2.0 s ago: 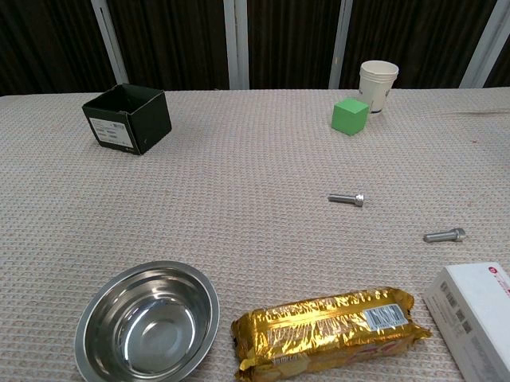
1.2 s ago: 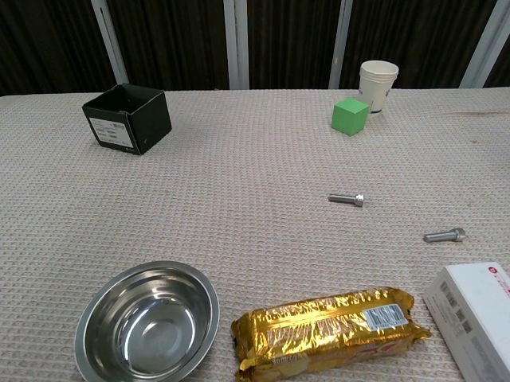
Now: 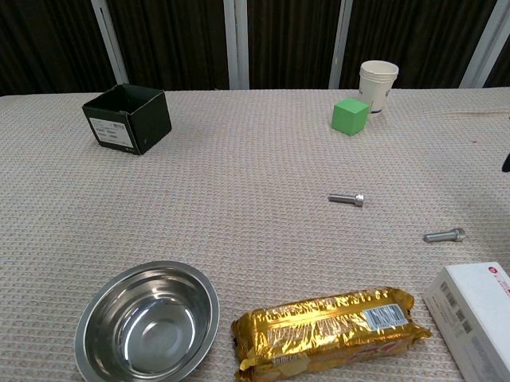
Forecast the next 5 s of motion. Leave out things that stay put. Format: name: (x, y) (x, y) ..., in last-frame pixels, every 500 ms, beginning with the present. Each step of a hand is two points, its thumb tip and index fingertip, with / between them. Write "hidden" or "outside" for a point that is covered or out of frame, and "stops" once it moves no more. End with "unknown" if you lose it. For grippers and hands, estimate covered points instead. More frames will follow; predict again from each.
silver socket-head bolt: (445, 236) (445, 236) (445, 236) (445, 236) (445, 236) (443, 235) (441, 231) (440, 212) (452, 198) (463, 197) (461, 203)
robot hand: (508, 202)/(504, 170) (454, 230)/(441, 201) (444, 239)/(436, 219) (436, 244)/(430, 225) (433, 244)/(430, 229) (431, 242)/(430, 230) (430, 235)/(431, 223) (438, 212)/(439, 200) (452, 196)/(454, 186) (463, 195)/(465, 186) (461, 201)/(464, 192)

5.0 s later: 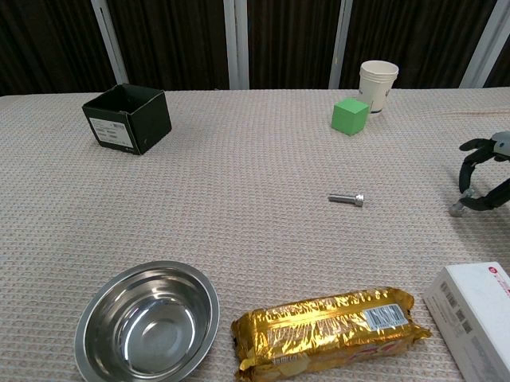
robot hand: (461, 201)/(464, 192) (464, 201)/(462, 190) (461, 191)/(450, 170) (411, 189)/(401, 163) (381, 197)/(376, 171) (360, 202)/(357, 179) (348, 201)/(347, 183) (338, 205)/(339, 189) (334, 207)/(336, 193) stops

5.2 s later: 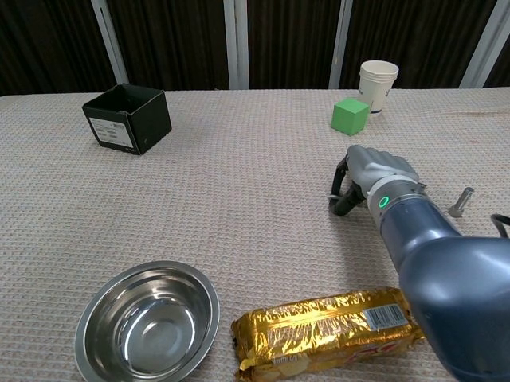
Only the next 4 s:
silver socket-head bolt: (347, 200) (348, 201) (346, 192) (349, 187) stops
robot hand: (332, 205)/(335, 194) (334, 203)/(337, 194) (334, 191)/(338, 181) (340, 184)/(345, 174) (344, 182)/(348, 172) (344, 182)/(349, 173) (346, 183)/(348, 171) (348, 173)/(347, 150) outside

